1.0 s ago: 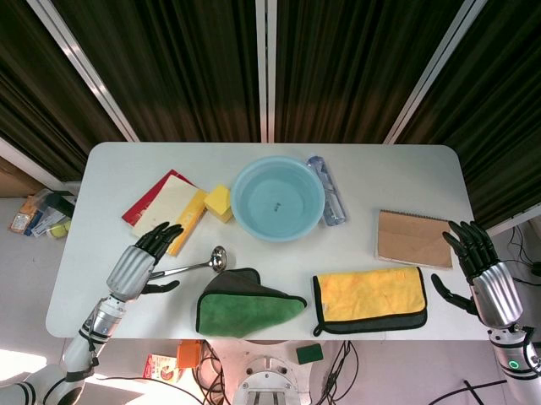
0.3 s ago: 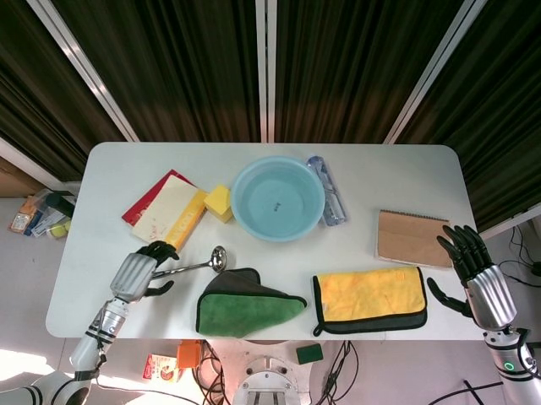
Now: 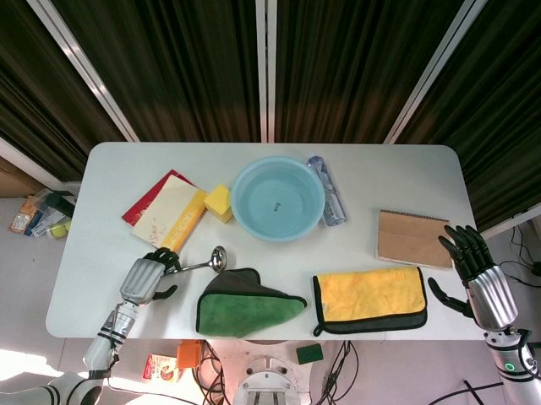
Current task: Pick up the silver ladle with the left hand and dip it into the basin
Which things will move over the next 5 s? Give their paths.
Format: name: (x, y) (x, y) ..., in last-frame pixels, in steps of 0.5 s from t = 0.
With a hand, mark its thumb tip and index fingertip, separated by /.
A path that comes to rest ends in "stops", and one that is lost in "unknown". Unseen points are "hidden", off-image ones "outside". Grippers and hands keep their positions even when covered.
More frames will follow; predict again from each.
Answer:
silver ladle: (196, 265) (196, 265) (196, 265) (196, 265) (196, 265) (197, 266) (200, 270) (202, 268) (203, 265) (206, 256) (213, 241)
left robot hand: (176, 287)/(179, 269) (176, 278)/(178, 266) (176, 274)/(176, 266) (176, 272)/(175, 266) (177, 272)/(175, 266) (176, 272)/(175, 266) (178, 274)/(178, 268) (178, 269)/(179, 263) (178, 264)/(180, 258) (180, 256)/(182, 250) (185, 242)/(186, 235)
right robot hand: (429, 279)/(440, 237) (434, 277)/(445, 235) (436, 275)/(448, 233) (437, 274)/(449, 232) (437, 274)/(449, 231) (436, 274)/(449, 231) (437, 274)/(450, 232) (437, 275)/(450, 232) (437, 275)/(450, 232) (438, 275)/(451, 232) (441, 273)/(456, 231)

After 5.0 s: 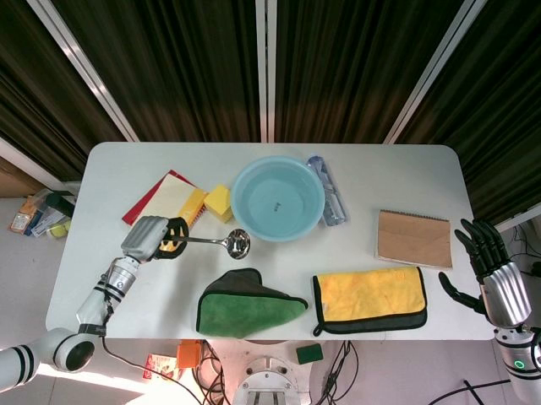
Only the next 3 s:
silver ladle: (213, 241) (238, 214) (256, 195) (257, 198) (261, 205) (261, 205) (253, 198)
left robot hand: (185, 242)/(186, 235) (210, 213)/(212, 206) (234, 194)/(236, 186) (238, 197)/(240, 189) (242, 202)/(245, 193) (241, 202)/(244, 192) (233, 195)/(235, 186)
right robot hand: (441, 273)/(456, 231) (447, 272)/(465, 229) (454, 267)/(473, 224) (456, 264)/(476, 221) stops

